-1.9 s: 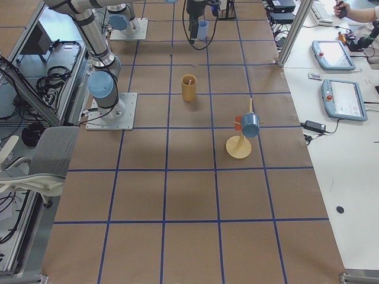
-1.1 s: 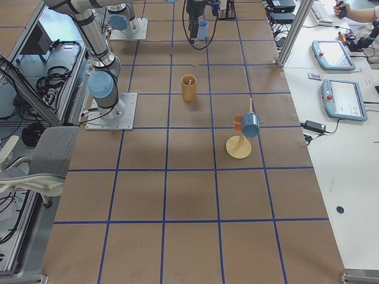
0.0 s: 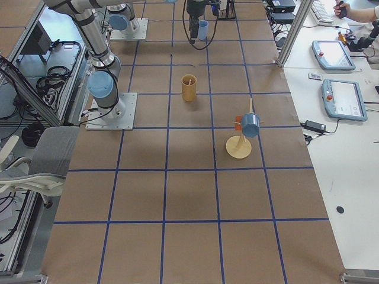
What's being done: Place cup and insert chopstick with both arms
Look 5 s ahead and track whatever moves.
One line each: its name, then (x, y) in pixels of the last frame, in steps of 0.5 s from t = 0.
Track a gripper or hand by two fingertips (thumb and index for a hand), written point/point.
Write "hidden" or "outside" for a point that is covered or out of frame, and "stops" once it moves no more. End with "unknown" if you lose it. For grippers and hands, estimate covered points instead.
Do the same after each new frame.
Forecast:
robot's left gripper: outside outside outside outside outside/(205, 7) (204, 16)/(203, 25) (201, 23)/(200, 30) (200, 28)/(200, 29) (203, 25)/(203, 26) (207, 30)/(207, 30) (213, 44)/(214, 44)
robot's right gripper: (191, 31)/(192, 43) (192, 31)/(192, 43) (192, 31)/(193, 43) (192, 31)/(193, 43) (192, 32)/(193, 43) (192, 32)/(193, 44) (195, 33)/(196, 45) (199, 42)/(198, 53) (204, 54)/(201, 65) (203, 65)/(198, 75) (201, 71)/(194, 82)

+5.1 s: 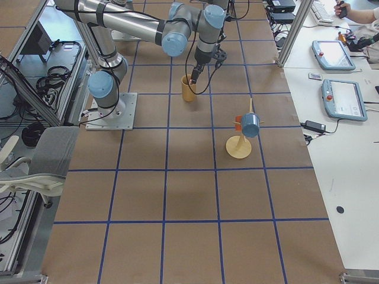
tan bamboo holder: (189, 88) (189, 88) (189, 88) (189, 88) (187, 88) (184, 89) (182, 90) (180, 90) (179, 91) (177, 91) (175, 92)
pink chopstick: (189, 87) (189, 87) (189, 87) (189, 87) (188, 87) (186, 87) (186, 87) (187, 85) (188, 84) (192, 77) (197, 67)
human hand: (340, 5)/(336, 7) (340, 5)/(336, 7) (340, 5)/(336, 7) (340, 5)/(336, 7) (340, 5)/(336, 7) (340, 5)/(336, 7) (342, 7)/(339, 7) (344, 9)/(343, 7) (347, 12)/(347, 7) (349, 16)/(349, 11) (352, 22)/(350, 17)
robot's left gripper: (215, 49)/(215, 49) (218, 54)/(219, 54) (218, 55)/(219, 55) (217, 49)/(226, 51) (214, 30)/(221, 37) (205, 6)/(204, 14) outside outside stops
robot's right gripper: (201, 71)/(194, 82) (199, 70)/(193, 83) (196, 74)/(190, 85) (194, 78)/(191, 84) (194, 80)/(191, 85) (193, 81)/(191, 84) (195, 81)/(195, 82) (198, 79)/(198, 80) (202, 75)/(201, 77) (205, 70)/(205, 72) (209, 60)/(208, 61)

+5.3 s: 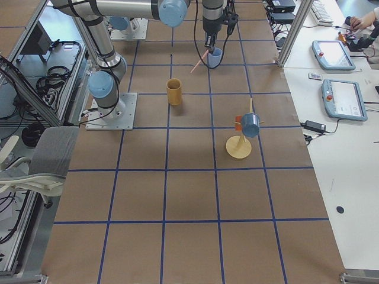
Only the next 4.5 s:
pink chopstick: (200, 62) (214, 48) (221, 38) (224, 35) (223, 40) (223, 44) (222, 49) stops
human hand: (353, 25)/(351, 21) (348, 15)/(348, 9) (347, 12)/(347, 7) (351, 13)/(350, 7) (351, 15)/(350, 9) (351, 16)/(349, 11) (352, 17)/(349, 13) (352, 19)/(349, 15) (352, 21)/(349, 16) (352, 22)/(349, 17)
robot's right gripper: (212, 52)/(211, 53) (225, 33)/(225, 35) (231, 18)/(231, 19) (229, 17)/(229, 18) (227, 20)/(227, 21) (225, 20)/(226, 24) (221, 14)/(224, 24) (208, 31)/(207, 41) (202, 37)/(200, 48) (202, 38)/(200, 48)

